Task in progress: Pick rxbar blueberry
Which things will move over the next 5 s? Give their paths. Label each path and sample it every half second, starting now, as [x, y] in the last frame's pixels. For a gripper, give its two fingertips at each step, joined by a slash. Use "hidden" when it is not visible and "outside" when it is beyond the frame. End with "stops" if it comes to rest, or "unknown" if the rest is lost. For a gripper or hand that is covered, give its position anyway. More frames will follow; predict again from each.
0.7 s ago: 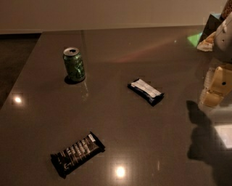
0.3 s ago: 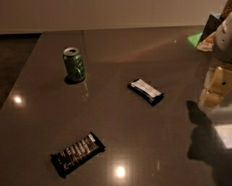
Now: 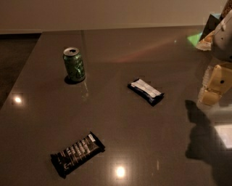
blue and white snack bar: [146, 92] [146, 92] [146, 92] [146, 92] [146, 92] [146, 92] [146, 92] [146, 92] [147, 90] [150, 83] [155, 71]
robot gripper: [203, 107]/[198, 46] [178, 100]/[181, 48] [162, 99]/[170, 55] [149, 101]/[161, 63] [142, 104]/[155, 70] [138, 107]/[151, 75] [138, 106]/[149, 79] [140, 102]/[148, 84] [143, 96]/[149, 85] [148, 89]/[153, 79] [152, 77]/[157, 66]

